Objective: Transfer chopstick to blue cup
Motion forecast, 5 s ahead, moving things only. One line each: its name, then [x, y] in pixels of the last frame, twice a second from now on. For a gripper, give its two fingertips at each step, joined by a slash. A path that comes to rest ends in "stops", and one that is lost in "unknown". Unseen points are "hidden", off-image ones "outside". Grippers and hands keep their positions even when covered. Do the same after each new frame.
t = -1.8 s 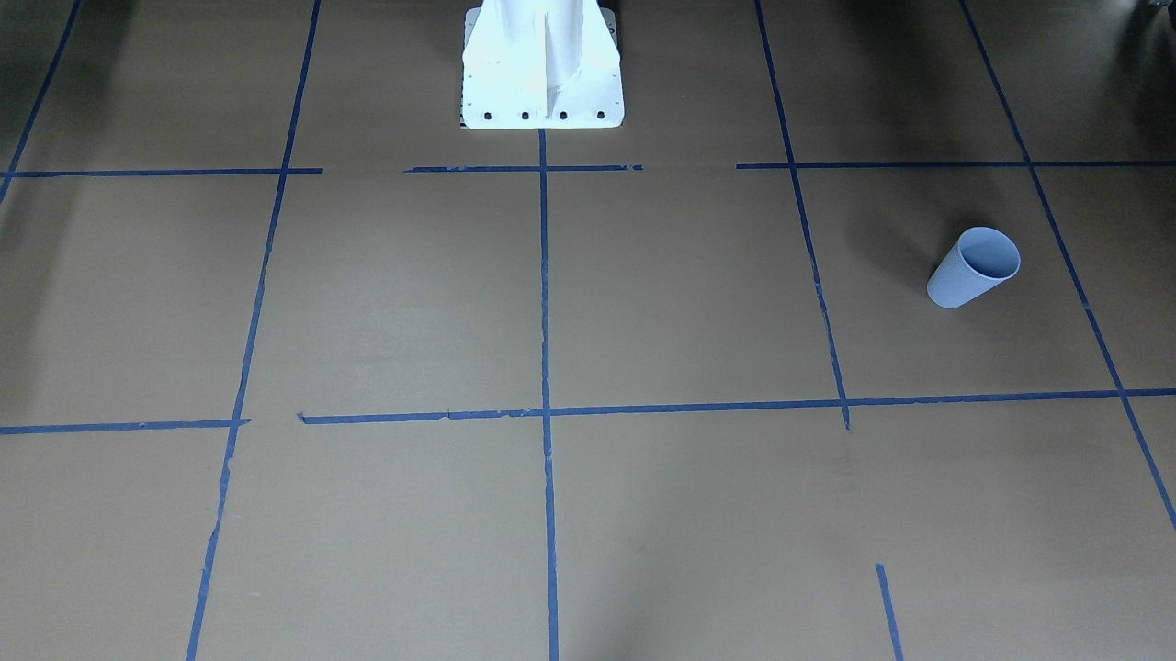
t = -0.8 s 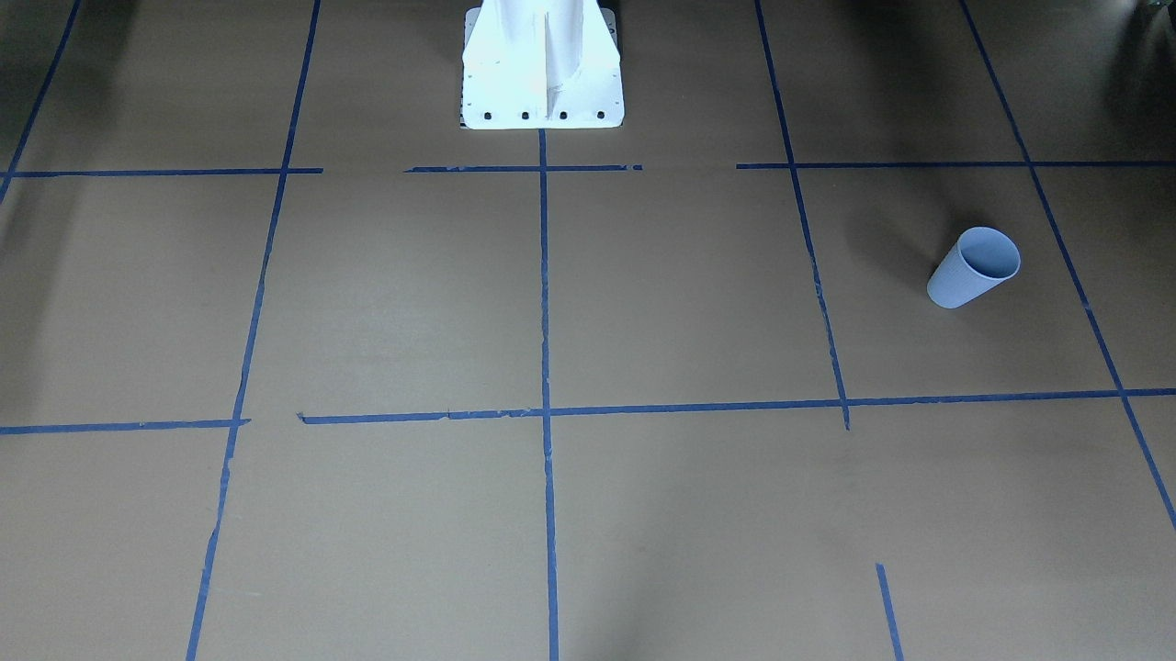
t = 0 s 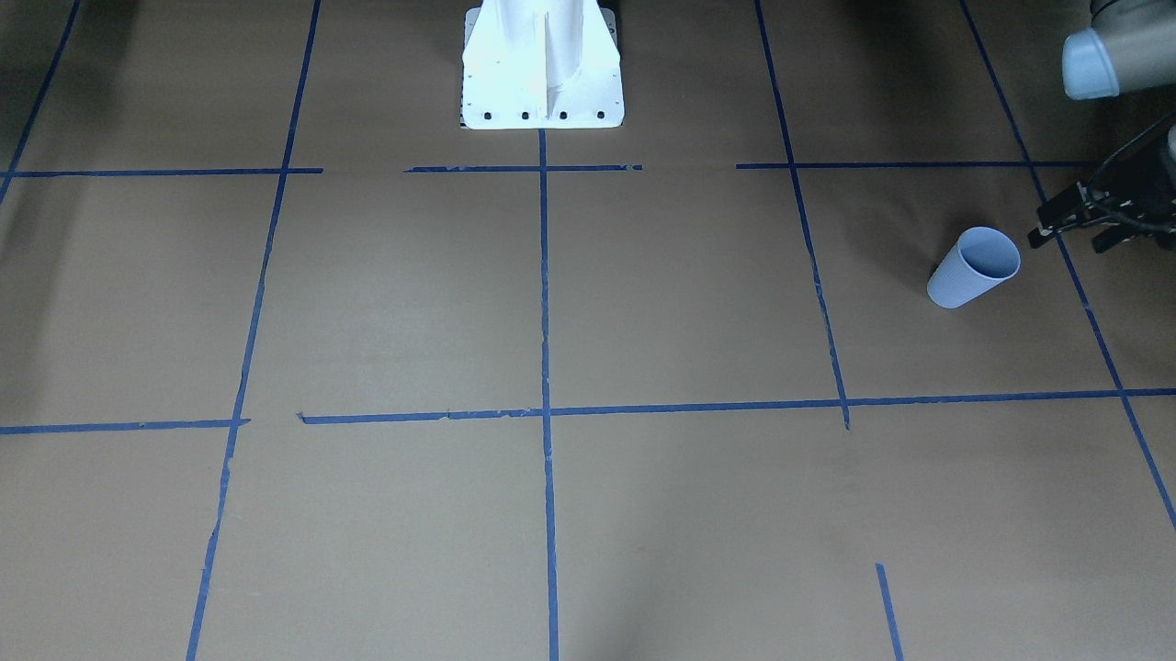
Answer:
blue cup: [972, 266] [972, 266] [972, 266] [950, 266] [828, 268] [707, 269] [594, 271] [577, 284] [560, 297] [548, 306] [548, 306]
robot's left gripper: [1091, 248]/[1031, 243] [1053, 258]/[996, 253] [1024, 258]/[977, 254] [1001, 263]/[991, 262] [968, 232]/[965, 232] [789, 216]/[785, 216] [622, 266]/[618, 266] [582, 284]/[579, 284] [575, 293]/[571, 294] [604, 294]/[545, 296] [652, 268]/[582, 268]

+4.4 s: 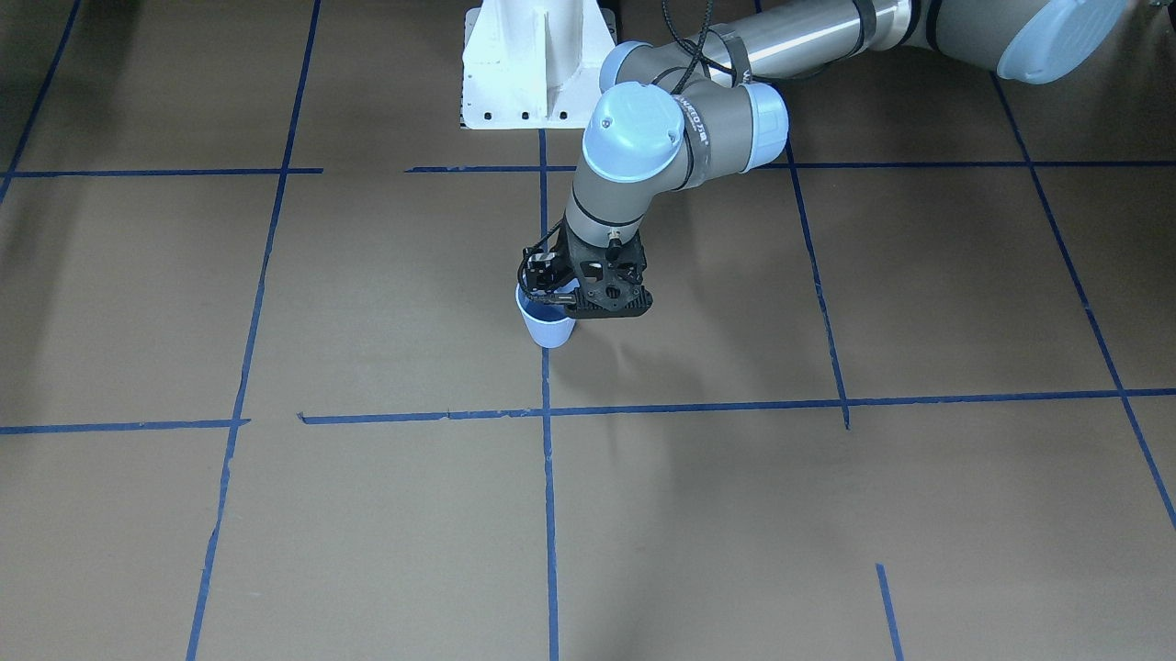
robot's left gripper: [594, 295]/[551, 296] [631, 281]/[562, 283] [745, 246]/[671, 241] [781, 242]/[706, 235] stops

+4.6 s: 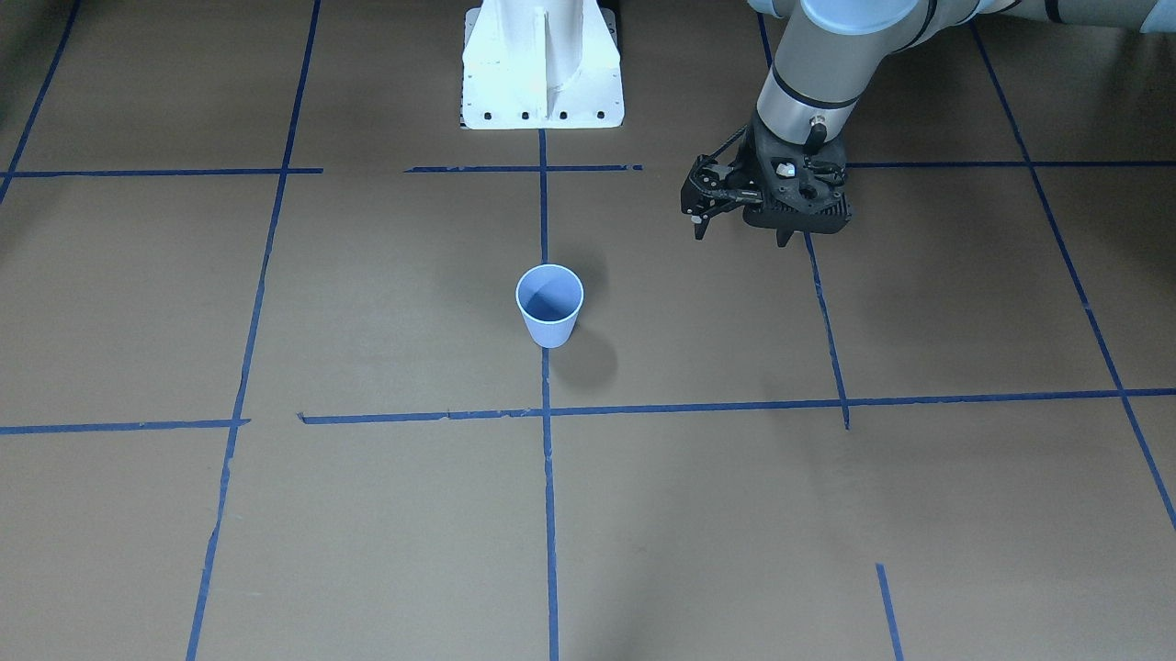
pink chopstick: hidden hidden hidden hidden hidden [105, 252] [220, 248] [398, 244] [511, 251] [527, 276] [542, 301]
robot's left gripper: [775, 241]/[701, 234] [776, 240]/[702, 233] [777, 240]/[703, 233] [778, 240]/[704, 234] [803, 244]/[729, 237] [930, 267]/[849, 255] [1110, 290]/[1020, 272] outside/[1114, 276] outside/[1122, 279] stops
robot's right gripper: outside outside outside outside outside outside [264, 235]/[254, 235] [464, 223]/[455, 222] [519, 241]/[510, 241] [543, 251]/[535, 250] [574, 246]/[527, 244]

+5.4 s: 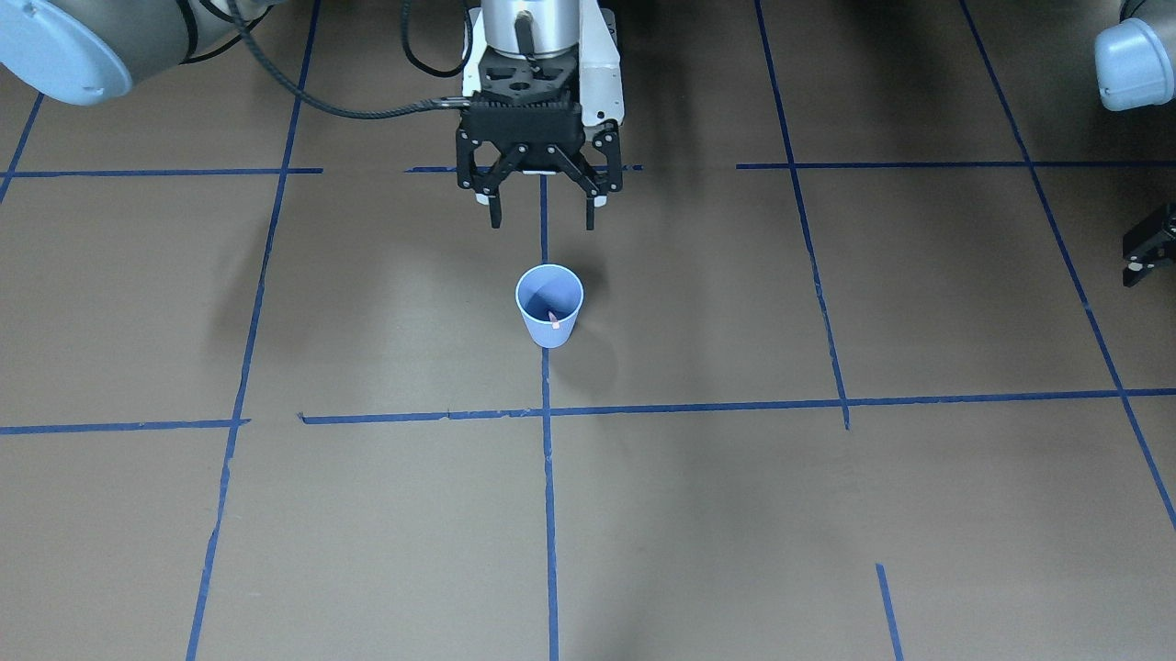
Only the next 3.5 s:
robot's left gripper: outside/[1127, 281] outside/[1168, 277] outside outside outside outside outside outside
robot's right gripper: [585, 228]/[503, 227] [424, 200]/[335, 201] [138, 235]/[37, 244] outside outside outside stops

